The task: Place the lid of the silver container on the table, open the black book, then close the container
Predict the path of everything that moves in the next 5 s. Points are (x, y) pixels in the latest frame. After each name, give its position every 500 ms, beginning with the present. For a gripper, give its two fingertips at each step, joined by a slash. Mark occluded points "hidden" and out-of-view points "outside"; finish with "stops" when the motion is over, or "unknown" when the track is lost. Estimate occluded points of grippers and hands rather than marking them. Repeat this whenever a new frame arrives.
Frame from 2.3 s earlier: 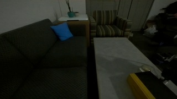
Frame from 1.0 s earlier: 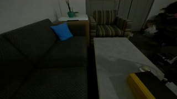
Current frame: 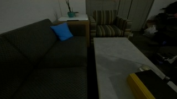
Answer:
gripper: (165, 84)/(165, 83) (166, 83)/(166, 83) (166, 82)/(166, 82) (166, 82)/(166, 82) (165, 80)/(165, 80) (162, 77)/(162, 77) (160, 76)/(160, 76) (156, 75)/(156, 75) (155, 76)/(155, 75) (151, 75)/(151, 75) (151, 74)/(151, 74)

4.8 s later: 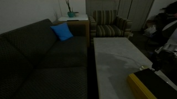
gripper: (151, 74)/(151, 74) (152, 74)/(152, 74) (154, 74)/(154, 74) (156, 74)/(156, 74) (156, 75)/(156, 75) (155, 74)/(155, 74) (154, 73)/(154, 73) (153, 72)/(153, 72) stops

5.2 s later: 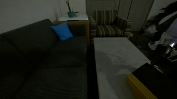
black book with yellow spine: (153, 84) (153, 84) (151, 86) stops
gripper: (153, 72)/(153, 72) (153, 70)/(153, 70) (157, 66)/(157, 66) (156, 66)/(156, 66) (152, 69)/(152, 69) (158, 72)/(158, 72) (162, 77)/(162, 77) (156, 77)/(156, 77) (154, 78)/(154, 78) (153, 78)/(153, 78) (153, 77)/(153, 77)

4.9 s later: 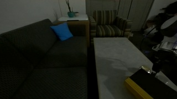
black book with yellow spine: (149, 87) (151, 85) (151, 84) (151, 84) (150, 84) (150, 84) (149, 84) (148, 85) (148, 85) (147, 86) (146, 86)
gripper: (152, 77)/(152, 77) (157, 77)/(157, 77) (157, 75)/(157, 75) (151, 74)/(151, 74) (148, 75)/(148, 75) (148, 73)/(148, 73) (149, 72)/(149, 72) (146, 75)/(146, 75) (140, 78)/(140, 78) (138, 76)/(138, 76) (141, 74)/(141, 74)

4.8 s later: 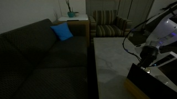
black book with yellow spine: (147, 86) (146, 87) (145, 88) (143, 90) (142, 91) stops
gripper: (139, 75)/(139, 75) (142, 74)/(142, 74) (136, 76)/(136, 76) (125, 80)/(125, 80) (122, 90)/(122, 90) (122, 88)/(122, 87) (129, 73)/(129, 72) (141, 70)/(141, 70) (163, 78)/(162, 78) outside outside

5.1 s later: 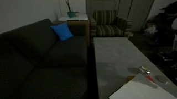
gripper: outside outside outside outside outside outside (171, 74)/(171, 74) (167, 75)/(167, 75) (167, 78)/(166, 78) (171, 77)/(165, 78) (173, 79)/(162, 80)

